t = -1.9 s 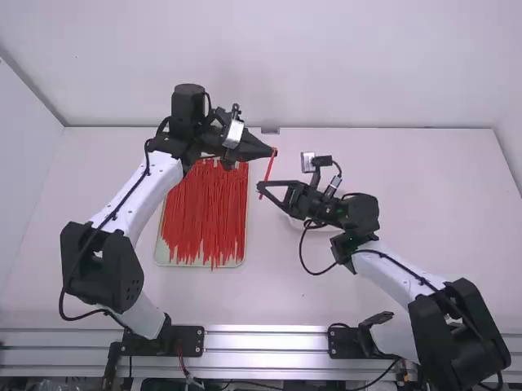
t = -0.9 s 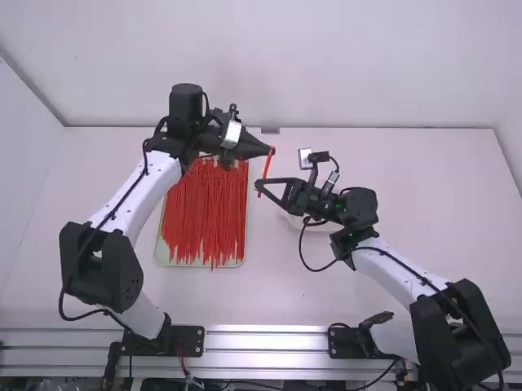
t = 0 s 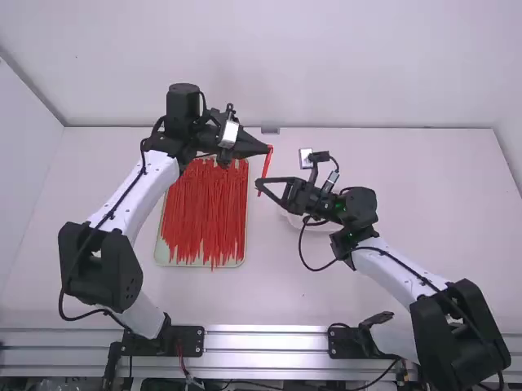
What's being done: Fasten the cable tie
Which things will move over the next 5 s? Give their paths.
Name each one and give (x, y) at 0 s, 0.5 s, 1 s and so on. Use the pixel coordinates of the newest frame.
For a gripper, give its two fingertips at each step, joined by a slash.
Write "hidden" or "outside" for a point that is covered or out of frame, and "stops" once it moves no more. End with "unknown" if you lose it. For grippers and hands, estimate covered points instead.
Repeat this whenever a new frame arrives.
robot's left gripper: (272, 150)/(272, 150) (275, 152)/(275, 152) (275, 152)/(275, 152) (275, 151)/(275, 151) (275, 151)/(275, 151) (275, 151)/(275, 151) (275, 151)/(275, 151) (275, 152)/(275, 152) (275, 155)/(275, 155) (276, 156)/(276, 156) (282, 161)/(282, 161)
robot's right gripper: (257, 182)/(257, 182) (257, 182)/(257, 182) (257, 182)/(257, 182) (257, 182)/(257, 182) (259, 182)/(259, 182) (259, 182)/(259, 182) (259, 182)/(259, 182) (259, 179)/(259, 179) (264, 171)/(264, 171) (268, 170)/(268, 170) (273, 167)/(273, 167)

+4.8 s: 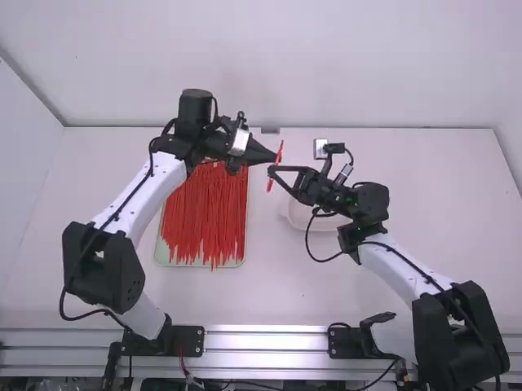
red cable tie: (275, 167) (274, 169) (272, 171) (273, 176) (276, 185) (279, 194) (286, 192) (293, 188) (296, 187) (292, 186) (285, 176)
robot's left gripper: (281, 159)/(281, 159) (282, 168)/(282, 168) (275, 166)/(275, 166) (280, 171)/(280, 171) (287, 178)/(287, 178) (284, 189)/(284, 189) (279, 205)/(279, 205) (278, 211)/(278, 211) (278, 212)/(278, 212) (277, 214)/(277, 214) (272, 203)/(272, 203)
robot's right gripper: (270, 169)/(270, 169) (274, 170)/(274, 170) (279, 166)/(279, 166) (283, 162)/(283, 162) (281, 161)/(281, 161) (283, 167)/(283, 167) (295, 161)/(295, 161) (309, 155)/(309, 155) (312, 153)/(312, 153) (323, 147)/(322, 146) (319, 159)/(316, 151)

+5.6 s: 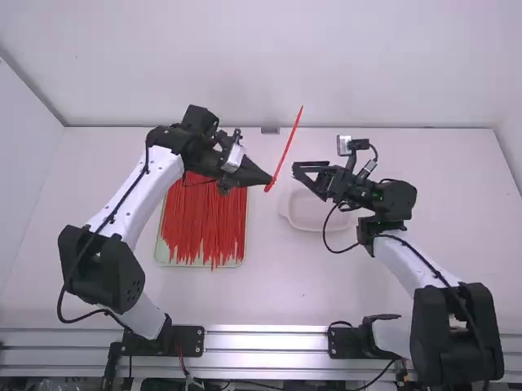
red cable tie: (283, 153) (286, 150) (287, 146) (287, 145) (298, 143) (315, 141) (326, 150) (326, 161) (326, 172) (326, 180) (326, 185)
robot's left gripper: (274, 181)/(274, 181) (277, 177)/(277, 177) (278, 177)/(278, 177) (278, 177)/(278, 177) (286, 148)/(274, 189) (278, 138)/(284, 162) (264, 151)/(279, 167) (242, 163)/(257, 170) (243, 168)/(258, 173) stops
robot's right gripper: (295, 171)/(294, 165) (282, 166)/(281, 162) (277, 162)/(277, 161) (278, 161)/(278, 161) (283, 162)/(283, 162) (309, 157)/(309, 157) (317, 166)/(317, 166) (316, 175)/(316, 175) (320, 185)/(320, 185) (320, 192)/(320, 192) (321, 196)/(321, 196)

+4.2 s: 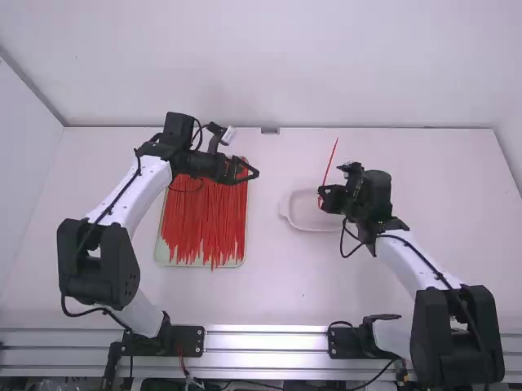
red cable tie: (326, 177) (326, 182) (326, 188) (325, 190) (325, 191) (324, 194) (321, 198) (318, 202) stops
robot's left gripper: (243, 169)/(258, 174) (243, 170)/(258, 175) (243, 171)/(258, 176) (243, 171)/(258, 176) (243, 171)/(258, 176) (243, 171)/(258, 176) (243, 171)/(258, 176) (242, 170)/(257, 176) (234, 170)/(253, 176) (219, 164)/(244, 173) (217, 165)/(242, 174)
robot's right gripper: (319, 188)/(319, 188) (321, 194)/(321, 194) (322, 199)/(322, 199) (322, 201)/(322, 201) (322, 201)/(322, 201) (314, 200)/(331, 202) (309, 197)/(338, 201) (309, 194)/(339, 198) (314, 190)/(348, 192) stops

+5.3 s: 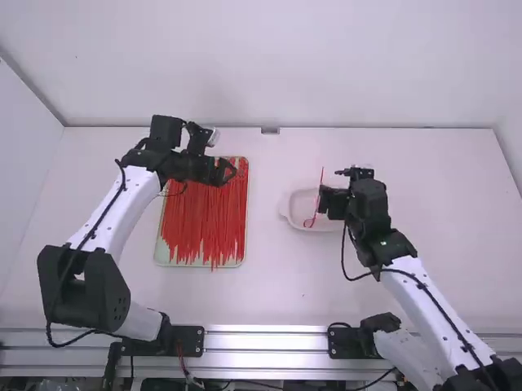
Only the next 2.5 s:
robot's left gripper: (211, 165)/(235, 172) (186, 161)/(208, 164) (165, 163)/(178, 164) (169, 200)/(169, 200) (172, 224)/(172, 224) (172, 228)/(172, 228)
robot's right gripper: (321, 187)/(354, 188) (354, 206)/(378, 206) (360, 236)/(371, 236) (369, 229)/(370, 229) (374, 223)/(374, 223) (374, 223)/(374, 223)

